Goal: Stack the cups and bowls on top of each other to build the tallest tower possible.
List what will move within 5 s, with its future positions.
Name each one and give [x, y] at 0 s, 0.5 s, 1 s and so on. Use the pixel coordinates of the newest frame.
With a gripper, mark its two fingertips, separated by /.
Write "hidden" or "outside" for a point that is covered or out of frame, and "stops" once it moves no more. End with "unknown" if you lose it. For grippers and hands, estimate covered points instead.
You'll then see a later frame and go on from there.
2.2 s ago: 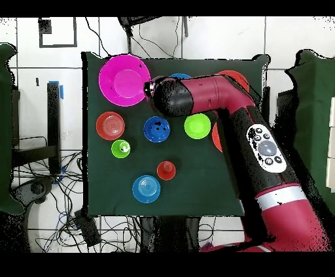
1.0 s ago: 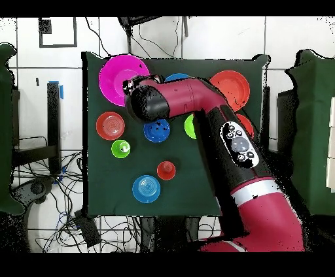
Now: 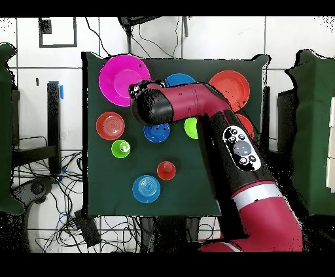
gripper: [141, 84]/[153, 82] [143, 86]/[154, 85] [143, 89]/[154, 87] [143, 90]/[154, 88] [143, 90]/[153, 88] [151, 89]/[162, 87] [180, 97]/[191, 97] [180, 98]/[191, 98] [173, 98]/[184, 97] [161, 98]/[172, 97] [147, 87]/[159, 86]

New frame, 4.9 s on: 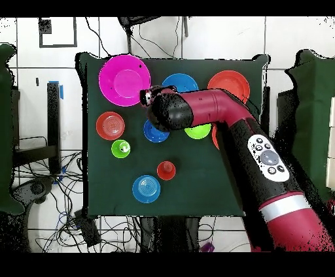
gripper: [149, 89]/[160, 87] [141, 80]/[153, 78] [137, 74]/[149, 72] [133, 71]/[146, 69] [129, 69]/[141, 67] [124, 69]/[136, 67] [123, 69]/[136, 66] [123, 68]/[136, 65] [128, 59]/[140, 57] [140, 57]/[152, 56] [147, 60]/[159, 60]

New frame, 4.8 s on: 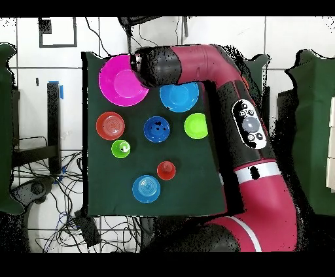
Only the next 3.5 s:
gripper: [143, 58]/[155, 57] [148, 62]/[159, 61] [147, 66]/[159, 65] [146, 63]/[158, 63] [143, 54]/[154, 53] [143, 63]/[154, 63] [147, 70]/[157, 70] [148, 73]/[158, 74]

